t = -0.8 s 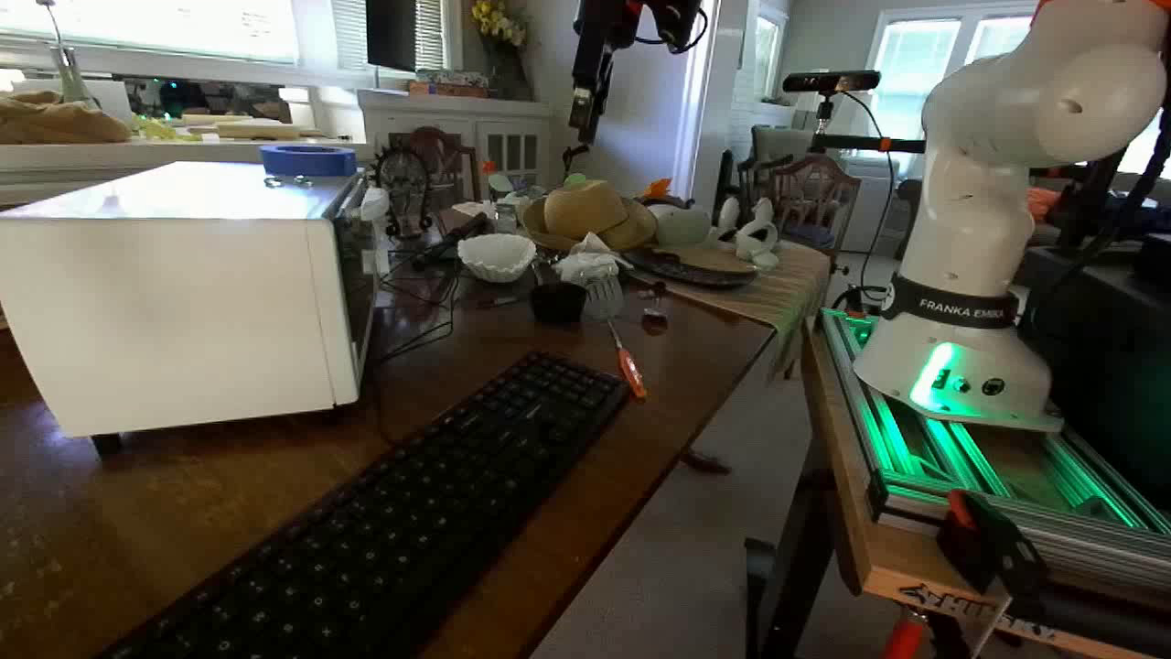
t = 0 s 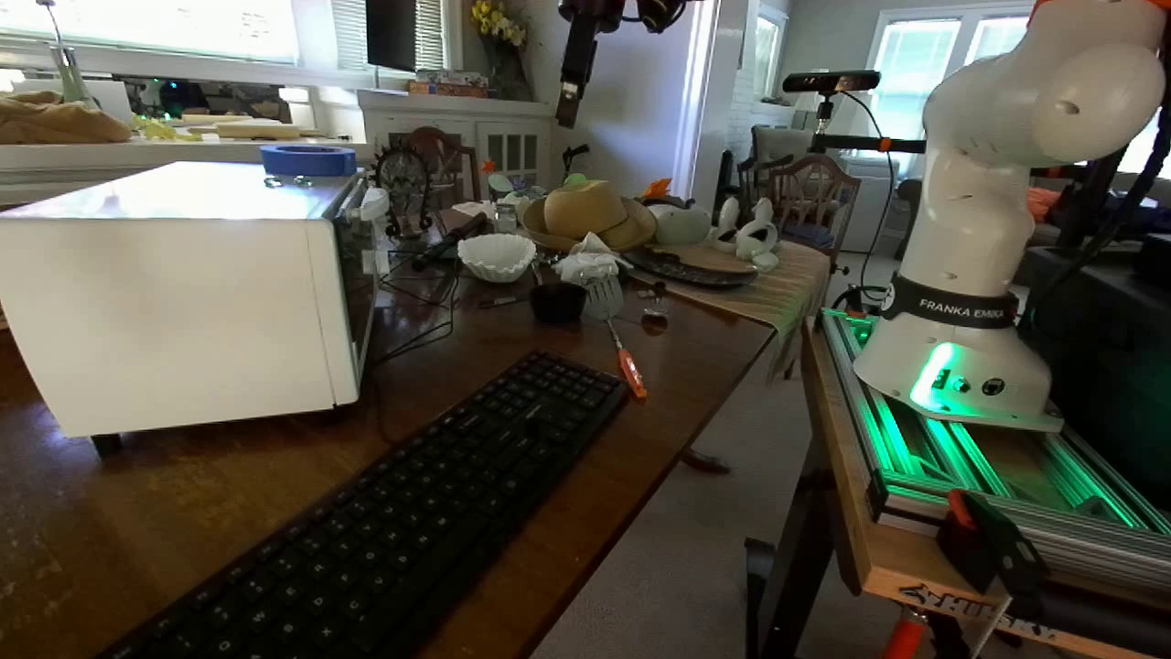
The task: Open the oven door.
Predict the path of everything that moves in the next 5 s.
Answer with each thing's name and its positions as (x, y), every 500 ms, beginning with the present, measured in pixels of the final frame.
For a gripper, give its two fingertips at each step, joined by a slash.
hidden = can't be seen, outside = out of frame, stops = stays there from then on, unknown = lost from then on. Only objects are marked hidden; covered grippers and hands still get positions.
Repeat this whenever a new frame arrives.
gripper: (564, 126)/(564, 122) (472, 97)/(473, 101) (404, 109)/(404, 109) (400, 111)/(400, 112) (376, 131)/(376, 131) (382, 156)/(382, 156) (379, 170)/(379, 171) (367, 169)/(367, 169) (363, 174)/(363, 174) (369, 184)/(369, 184) (371, 188)/(371, 188)

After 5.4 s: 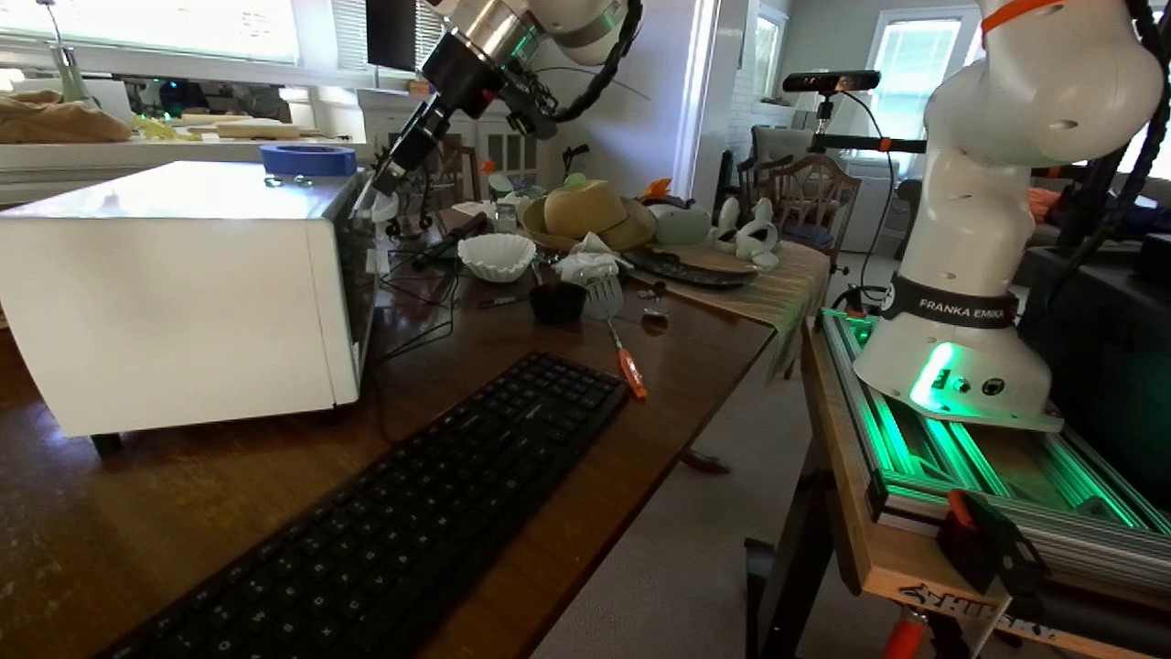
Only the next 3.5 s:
glass toaster oven door: (368, 271) (388, 274) (415, 293) (443, 314) (445, 326) stops
gripper: (381, 190)/(381, 191) (422, 207)/(422, 207) (475, 253)/(475, 253) (509, 304)/(509, 304) (525, 276)/(525, 276) (560, 242)/(560, 242) (584, 227)/(583, 227) (589, 185)/(573, 180)

